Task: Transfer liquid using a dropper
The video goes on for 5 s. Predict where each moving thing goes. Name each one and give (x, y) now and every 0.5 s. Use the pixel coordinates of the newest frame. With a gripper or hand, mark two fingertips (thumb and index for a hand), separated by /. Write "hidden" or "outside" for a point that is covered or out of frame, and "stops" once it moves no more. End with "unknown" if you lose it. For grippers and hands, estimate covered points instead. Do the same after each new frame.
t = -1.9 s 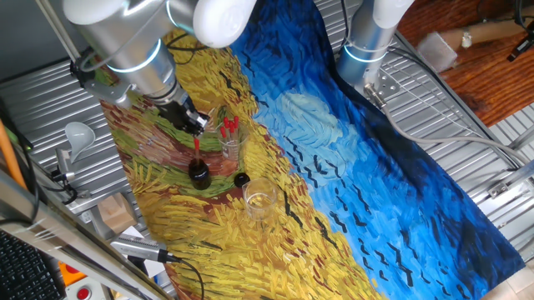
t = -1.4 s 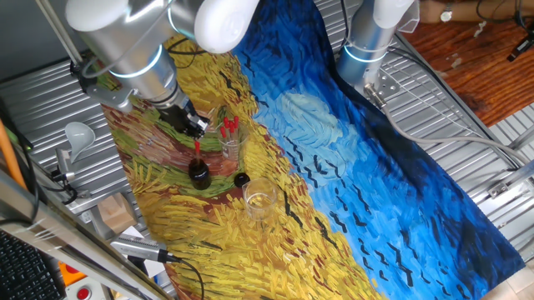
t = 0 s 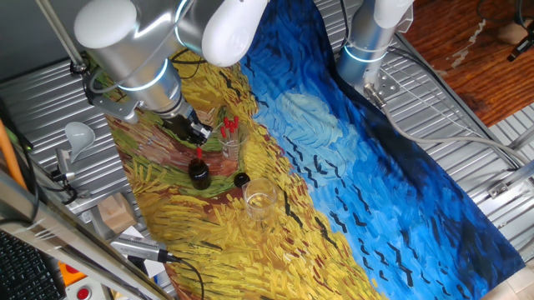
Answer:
human hand: (502, 30)/(498, 37) (484, 28)/(475, 37) (483, 28)/(472, 38) outside outside outside outside outside outside outside outside

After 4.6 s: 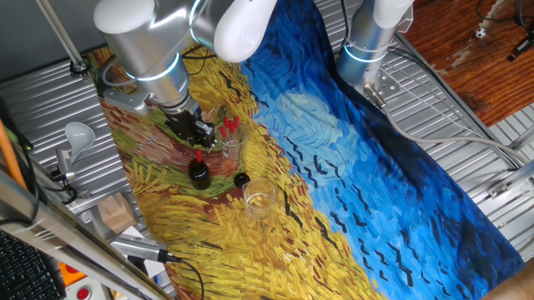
gripper: (207, 149)/(194, 145) (208, 146)/(195, 142) (216, 137)/(203, 133) (223, 131)/(209, 126) (215, 134)/(208, 131) (209, 140)/(203, 137) (211, 144)/(198, 139) (210, 145)/(197, 140) (210, 146)/(198, 140) (211, 146)/(198, 140) (209, 149)/(197, 144)

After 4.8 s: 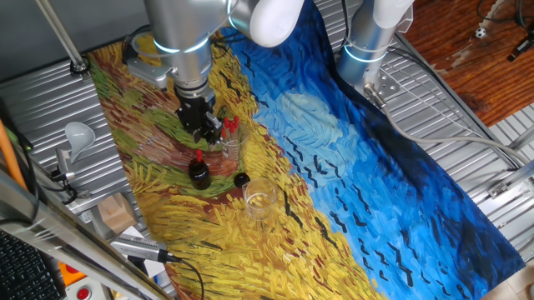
gripper: (211, 148)/(198, 142) (207, 152)/(195, 146) (205, 154)/(193, 148) (205, 155)/(193, 149) (204, 156)/(192, 150) (202, 157)/(195, 154) stops

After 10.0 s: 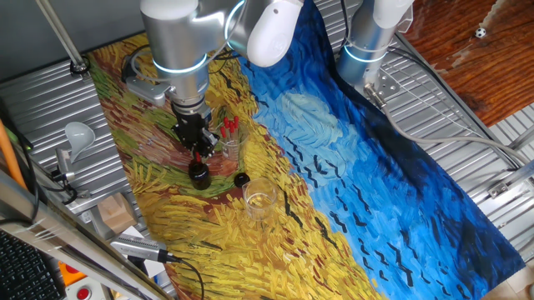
glass dropper with red bulb: (199, 164) (199, 164) (199, 165) (199, 165) (199, 163) (199, 159) (198, 152) (199, 143) (199, 140) stops
gripper: (203, 161)/(197, 158) (203, 162)/(197, 159) (200, 162)/(198, 161) (200, 162)/(198, 161) (200, 161)/(198, 160) (200, 156)/(197, 155) (198, 148)/(196, 147) (199, 136)/(196, 135) (199, 132)/(196, 131) stops

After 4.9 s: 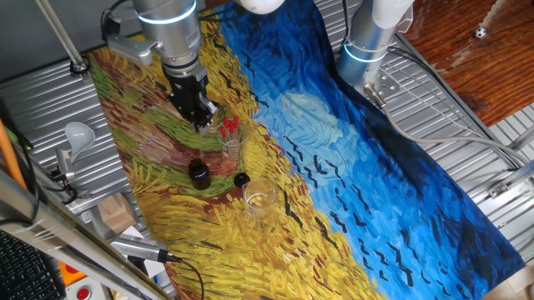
glass dropper with red bulb: (201, 137) (204, 142) (207, 146) (214, 150) (221, 154) (223, 155) (224, 155) (224, 155) (228, 154) (234, 159) (240, 163)
gripper: (201, 131)/(198, 130) (202, 130)/(200, 129) (207, 137)/(204, 136) (215, 143)/(213, 142) (221, 150)/(219, 148) (222, 149)/(220, 148) (223, 148)/(221, 147) (223, 148)/(220, 147) (226, 147)/(224, 146) (233, 146)/(230, 145) (238, 150)/(235, 149)

